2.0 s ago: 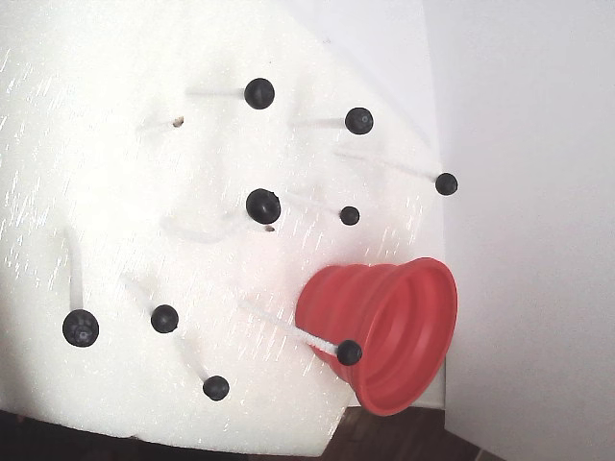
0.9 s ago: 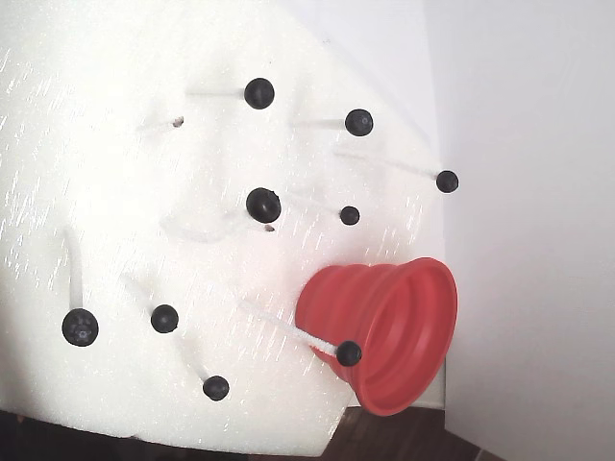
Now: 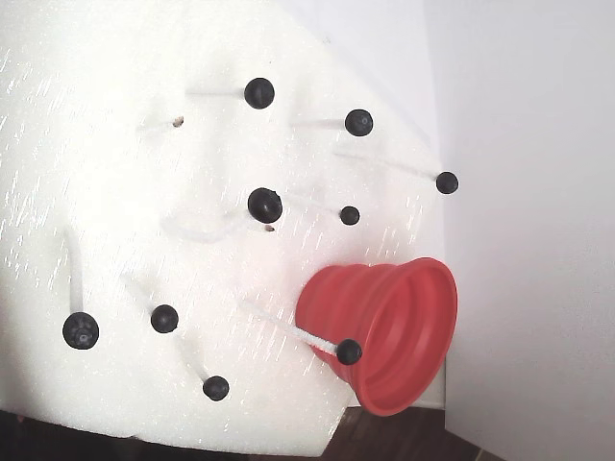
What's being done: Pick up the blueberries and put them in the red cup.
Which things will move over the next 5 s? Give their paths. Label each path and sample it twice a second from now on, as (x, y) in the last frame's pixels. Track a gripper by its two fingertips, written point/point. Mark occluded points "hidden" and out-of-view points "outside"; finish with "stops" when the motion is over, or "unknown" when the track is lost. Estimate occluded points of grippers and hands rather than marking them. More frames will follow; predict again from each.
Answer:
black gripper with pink tips: outside outside outside outside outside outside outside outside (424, 455)/(452, 459) (408, 437)/(441, 451) (391, 415)/(430, 430)

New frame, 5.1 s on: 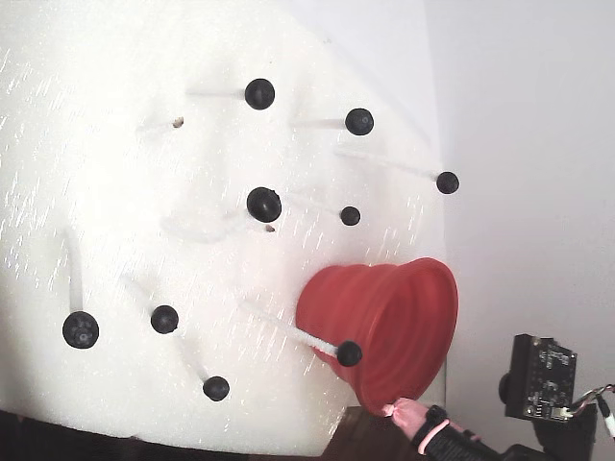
black gripper with pink tips: (387, 410)/(428, 425) (376, 394)/(417, 410) (362, 383)/(406, 397) (338, 377)/(382, 385) (317, 369)/(361, 374) (309, 360)/(353, 367) (313, 349)/(357, 362) (319, 337)/(357, 358) (322, 337)/(353, 356) (326, 341)/(346, 355) (340, 356)/(357, 367)

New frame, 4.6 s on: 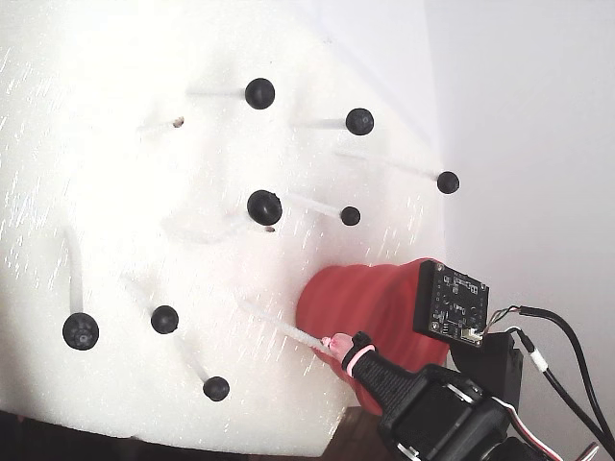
black gripper with pink tips: (327, 342)/(344, 354) (343, 360)/(361, 370) (360, 377)/(377, 386) (377, 395)/(394, 402) (412, 389)/(426, 398) (430, 384)/(443, 394) (433, 377)/(445, 388) (433, 361)/(445, 374) (433, 341)/(446, 354) (423, 326)/(437, 340) (407, 309)/(431, 327)

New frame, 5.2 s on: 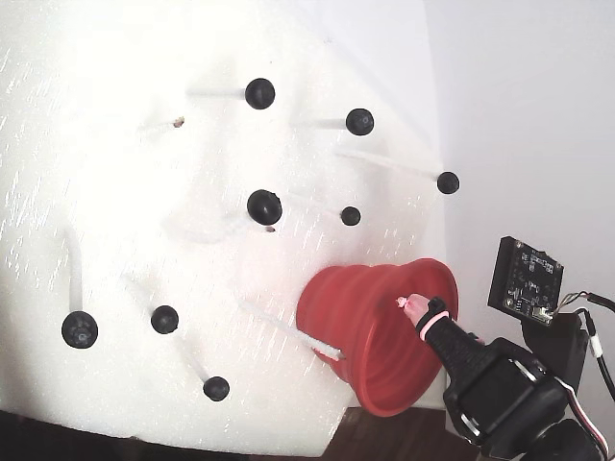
black gripper with pink tips: (402, 302)/(432, 322) (387, 286)/(420, 304) (371, 272)/(406, 287) (358, 255)/(393, 269) (350, 237)/(385, 251) (344, 225)/(377, 238) (338, 214)/(371, 227) (328, 207)/(361, 220) (318, 204)/(353, 216) (313, 202)/(348, 214) (313, 201)/(345, 213)

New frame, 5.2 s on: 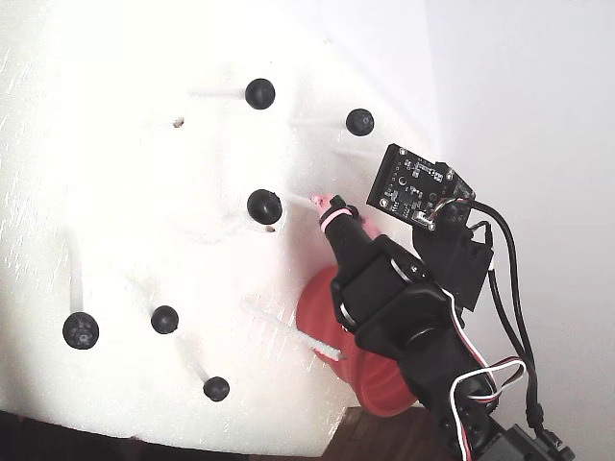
blueberry: (350, 214) (350, 214) (350, 215) (361, 217) (378, 216) hidden hidden hidden hidden hidden (378, 329)
black gripper with pink tips: (315, 200)/(347, 212) (322, 200)/(346, 212) (322, 201)/(346, 213) (333, 202)/(357, 214) (359, 211)/(382, 223) (382, 236)/(404, 249) (406, 261)/(426, 275) (419, 287)/(438, 301) (417, 316)/(436, 327) (415, 345)/(434, 353) (414, 347)/(435, 356)

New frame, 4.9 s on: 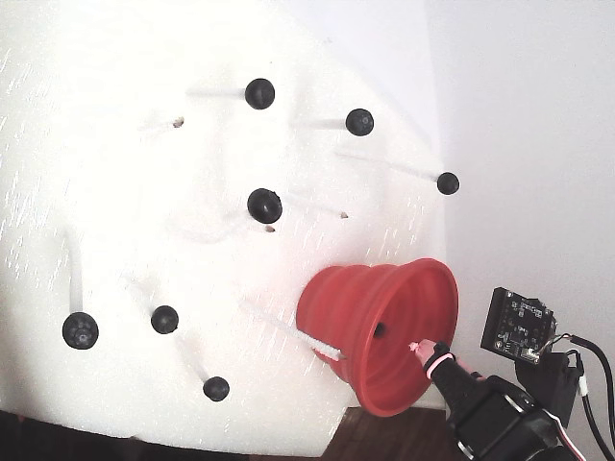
black gripper with pink tips: (414, 347)/(435, 356) (411, 346)/(436, 356) (419, 325)/(449, 339) (432, 306)/(463, 324) (446, 279)/(474, 299) (441, 250)/(469, 271) (438, 227)/(465, 249) (436, 205)/(461, 228) (433, 183)/(456, 207) (427, 177)/(451, 199) (420, 171)/(446, 191)

